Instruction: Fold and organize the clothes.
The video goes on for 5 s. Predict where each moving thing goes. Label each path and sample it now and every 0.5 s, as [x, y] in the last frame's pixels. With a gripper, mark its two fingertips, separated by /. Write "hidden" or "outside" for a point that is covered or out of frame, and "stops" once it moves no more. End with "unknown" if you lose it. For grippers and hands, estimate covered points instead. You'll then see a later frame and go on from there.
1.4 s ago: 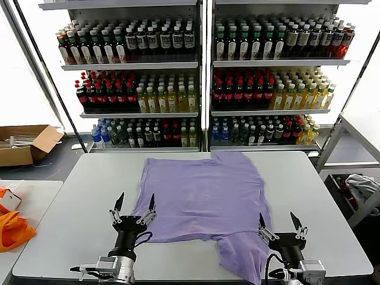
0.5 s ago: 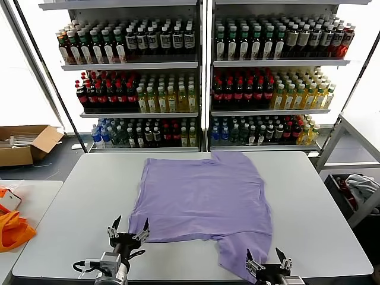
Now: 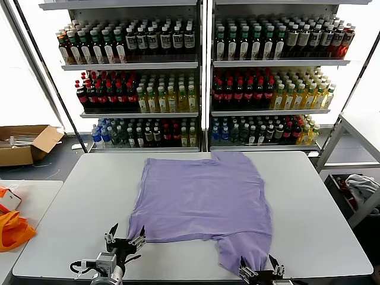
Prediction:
purple T-shirt: [205, 205] [205, 205] [205, 204] [205, 204] [204, 198] [204, 188] [204, 186] stops
robot's left gripper: [119, 224]/[144, 226] [129, 230]/[143, 231] [140, 234]/[142, 234] [144, 230]/[146, 230] [147, 213]/[149, 213] [149, 194]/[150, 194] [149, 187]/[150, 187] [147, 186]/[150, 186] [139, 187]/[156, 187] [135, 191]/[157, 192] [136, 193]/[159, 194]
robot's right gripper: [266, 261]/[239, 262] [262, 264]/[240, 265] [251, 262]/[245, 263] [252, 244]/[250, 244] [256, 224]/[254, 224] [259, 202]/[257, 202] [258, 194]/[256, 194] [255, 192]/[250, 192] [263, 191]/[245, 188] [273, 188]/[250, 181] [269, 190]/[248, 181]

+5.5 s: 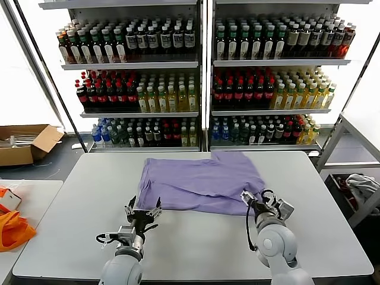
purple T-shirt: [204, 185] [204, 185] [204, 185] [204, 185] [204, 186] [204, 188] [205, 196] [207, 215] [208, 226] stops
robot's left gripper: [136, 196]/[159, 197] [131, 193]/[154, 193] [126, 194]/[149, 195] [130, 197]/[149, 199] [138, 202]/[144, 202] [141, 205]/[142, 205] [137, 213]/[139, 213] [131, 239]/[133, 239] [125, 251]/[136, 252] [122, 236]/[148, 238] [125, 224]/[151, 226]
robot's right gripper: [260, 203]/[241, 192] [275, 204]/[253, 196] [280, 208]/[256, 204] [274, 213]/[259, 211] [265, 216]/[263, 216] [263, 215]/[262, 215] [271, 223]/[269, 222] [282, 250]/[280, 249] [294, 256]/[276, 254] [297, 241]/[269, 239] [287, 217]/[261, 216]

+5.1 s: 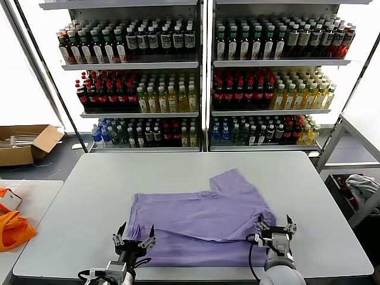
purple T-shirt: [208, 227] [208, 227] [208, 227] [208, 227] [207, 227] [207, 228] [207, 228] [207, 227] [207, 226] [207, 235] [208, 239]
robot's left gripper: [127, 222]/[153, 225] [134, 207]/[158, 210] [130, 190]/[152, 193] [127, 189]/[148, 190] [128, 191]/[145, 192] [137, 194]/[141, 195] [139, 197]/[140, 197] [139, 190]/[140, 190] [135, 189]/[137, 190] [139, 206]/[141, 206] [138, 220]/[139, 220]
robot's right gripper: [284, 213]/[259, 211] [271, 186]/[249, 183] [252, 169]/[232, 167] [245, 171]/[226, 169] [244, 178]/[228, 176] [240, 182]/[235, 181] [238, 183]/[237, 183] [241, 175]/[239, 175] [247, 174]/[246, 174] [259, 195]/[257, 195] [267, 213]/[265, 212]

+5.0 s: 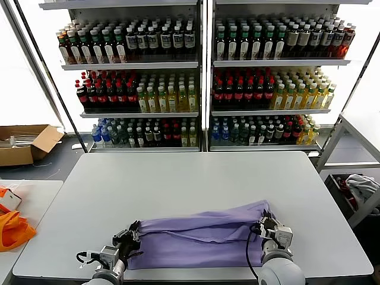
purple T-shirt: [208, 239] [209, 240] [210, 240] [210, 240] [210, 240] [211, 240] [203, 239] [144, 233] [99, 229] [128, 231] [135, 231]
robot's left gripper: [138, 220]/[139, 220] [138, 222]/[139, 222] [136, 214]/[151, 218] [121, 219]/[147, 221] [126, 230]/[146, 230] [140, 235]/[145, 235] [134, 229]/[135, 229] [77, 215]/[78, 215] [38, 201]/[40, 201] [108, 206]/[109, 206] [146, 209]/[147, 209]
robot's right gripper: [267, 213]/[265, 212] [266, 222]/[265, 221] [278, 215]/[264, 213] [299, 207]/[271, 200] [302, 207]/[274, 200] [303, 203]/[275, 197] [300, 200]/[272, 194] [298, 198]/[271, 193] [296, 199]/[269, 194] [296, 204]/[268, 199] [296, 210]/[268, 204]

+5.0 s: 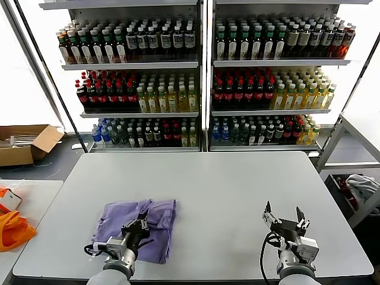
purple T-shirt: [135, 231] [141, 230] [143, 230] [145, 231] [149, 233] [153, 234] stops
robot's left gripper: [146, 209]/[147, 209] [155, 209]/[156, 209] [156, 206]/[157, 206] [164, 215]/[169, 217] [172, 223]/[184, 226] [183, 215]/[201, 215] [145, 203]/[168, 202] [120, 204]/[144, 204] [112, 210]/[136, 211] [117, 217]/[136, 218] [130, 221]/[137, 221]
robot's right gripper: [296, 210]/[268, 204] [291, 214]/[264, 208] [289, 217]/[262, 211] [287, 220]/[261, 215] [288, 223]/[262, 217] [287, 223]/[261, 217] [286, 218]/[260, 212] [282, 217]/[256, 212] stops

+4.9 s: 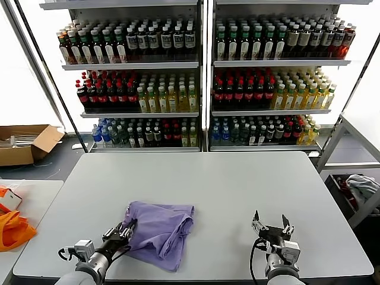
purple T-shirt: [156, 235] [144, 231] [105, 224] [96, 217] [120, 213] [156, 216] [178, 213] [189, 214] stops
robot's left gripper: [128, 221]/[137, 221] [126, 220]/[128, 220] [78, 209]/[79, 209] [43, 203]/[45, 202] [117, 191]/[119, 191] [179, 208]/[180, 209] [204, 203]/[206, 203] [198, 200]/[213, 201] [177, 196]/[200, 196] [152, 197]/[176, 197] [146, 199]/[171, 199]
robot's right gripper: [282, 217]/[256, 213] [280, 214]/[255, 210] [278, 211]/[253, 207] [281, 214]/[256, 210] [283, 212]/[257, 208] [280, 210]/[254, 207] [275, 211]/[249, 208] [271, 211]/[246, 208] [252, 213]/[229, 208] [231, 222]/[217, 218] [223, 220]/[210, 217]

